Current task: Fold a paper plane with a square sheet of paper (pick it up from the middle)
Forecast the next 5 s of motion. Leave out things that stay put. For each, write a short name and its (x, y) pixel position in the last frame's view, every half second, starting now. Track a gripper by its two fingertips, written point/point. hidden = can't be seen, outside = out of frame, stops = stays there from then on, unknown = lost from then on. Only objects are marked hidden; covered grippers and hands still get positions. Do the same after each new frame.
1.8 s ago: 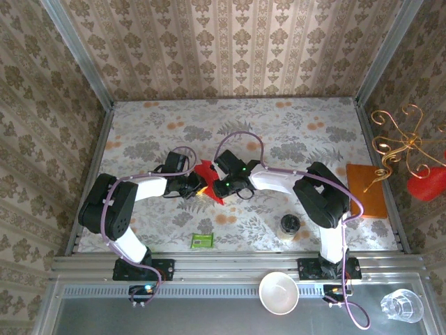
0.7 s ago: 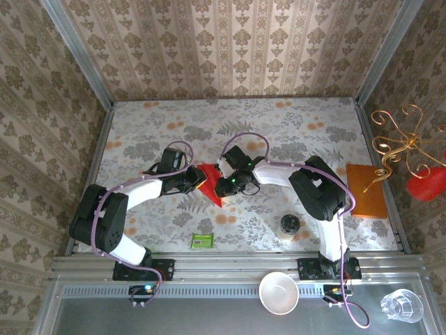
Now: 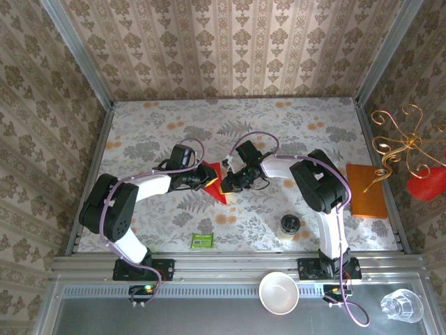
robot's right gripper: (221, 192)/(222, 192) (222, 195)/(223, 195) (222, 195)/(225, 195) (225, 198)/(228, 198) (226, 199)/(228, 199) (233, 189)/(237, 189) (221, 195)/(223, 195) (222, 199)/(224, 199) (222, 200)/(224, 200) (222, 199)/(224, 199) (222, 203)/(225, 203)

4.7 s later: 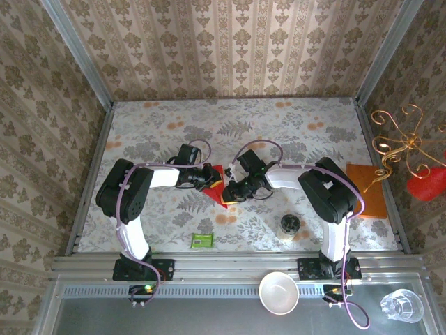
robot's left gripper: (220, 181)/(222, 180) (220, 181)/(222, 180) (220, 181)/(222, 180) (220, 181)/(221, 179) (220, 181)/(221, 179) (220, 181)/(221, 180) (217, 175)/(218, 174) (224, 180)/(226, 179) (213, 176)/(214, 175) (192, 161)/(193, 159) (224, 176)/(225, 176)
robot's right gripper: (222, 201)/(225, 201) (223, 204)/(225, 204) (223, 203)/(226, 203) (229, 187)/(232, 188) (220, 194)/(222, 194) (224, 198)/(226, 198) (233, 201)/(235, 200) stops

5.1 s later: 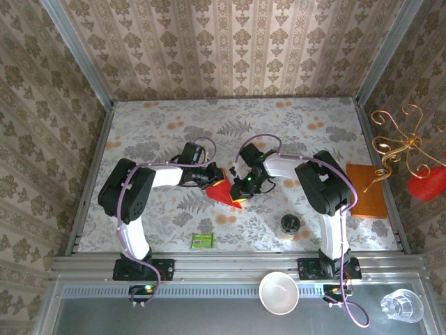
robot's left gripper: (224, 179)/(225, 179) (223, 180)/(223, 180) (222, 180)/(223, 180) (222, 181)/(222, 180) (222, 181)/(223, 181) (221, 181)/(222, 180) (221, 181)/(222, 180) (221, 181)/(222, 180) (218, 175)/(221, 172) (196, 180)/(202, 173) (196, 178)/(202, 171)
robot's right gripper: (234, 200)/(235, 200) (230, 193)/(232, 193) (227, 192)/(229, 192) (234, 203)/(236, 203) (237, 207)/(239, 206) (239, 209)/(241, 209) (232, 198)/(234, 198) (241, 210)/(243, 210) (236, 191)/(242, 191) (223, 179)/(230, 179) (221, 179)/(222, 179)

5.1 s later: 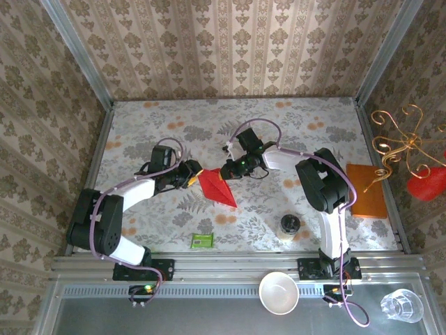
red paper sheet: (216, 186) (214, 167) (215, 154) (216, 150) (214, 150) (210, 149) (200, 154) (200, 165) (209, 173) (216, 174) (222, 176)
robot's left gripper: (196, 177)/(202, 169) (207, 164)/(214, 156) (217, 152)/(221, 146) (218, 149)/(220, 146) (219, 148)/(219, 147) (214, 148)/(215, 148) (202, 151)/(203, 152) (203, 165)/(204, 166) (212, 171)/(217, 173) (233, 175)/(242, 177) (228, 175)/(238, 175)
robot's right gripper: (221, 177)/(221, 177) (219, 150)/(219, 150) (221, 143)/(221, 143) (224, 143)/(224, 144) (224, 142)/(226, 144) (248, 135)/(256, 140) (266, 144)/(276, 148) (272, 147)/(283, 151) stops

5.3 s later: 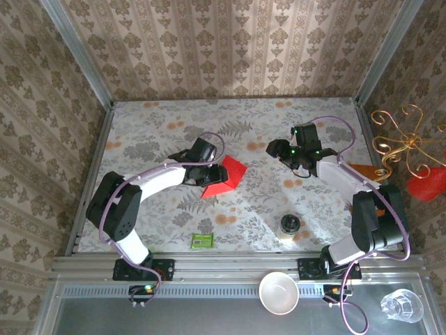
red paper sheet: (226, 177) (227, 176) (227, 175) (227, 174) (227, 174) (227, 174) (227, 174) (229, 173) (233, 170) (237, 168) (240, 169)
robot's left gripper: (215, 181)/(225, 178) (212, 179)/(220, 175) (213, 178)/(218, 175) (214, 179)/(216, 177) (214, 179)/(216, 177) (214, 179)/(216, 177) (214, 179)/(216, 177) (211, 176)/(218, 172) (223, 175)/(236, 180) (228, 175)/(238, 184) (229, 177)/(233, 181)
robot's right gripper: (270, 149)/(281, 156) (267, 151)/(278, 158) (246, 172)/(256, 179) (237, 181)/(245, 186) (233, 179)/(239, 184) (230, 176)/(234, 180) (232, 176)/(233, 178) (235, 171)/(235, 171) (240, 170)/(241, 171) stops

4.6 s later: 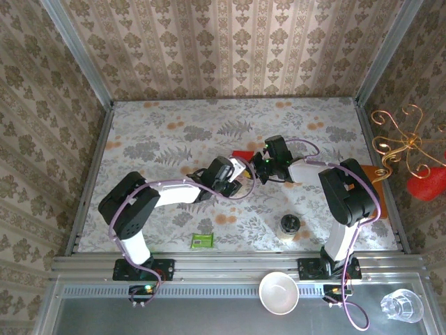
red paper sheet: (238, 167) (241, 169) (243, 171) (243, 172) (243, 173) stops
robot's left gripper: (228, 175)/(237, 183) (230, 178)/(233, 180) (232, 181)/(233, 182) (236, 182)/(236, 182) (238, 180)/(239, 180) (240, 181)/(240, 181) (240, 183)/(240, 183) (240, 183)/(240, 183) (239, 183)/(240, 182) (236, 183)/(239, 182) (232, 185)/(236, 184)
robot's right gripper: (242, 170)/(242, 170) (242, 168)/(244, 172) (254, 161)/(261, 171) (259, 164)/(269, 173) (254, 167)/(266, 174) (249, 172)/(261, 177) (246, 169)/(258, 174) stops

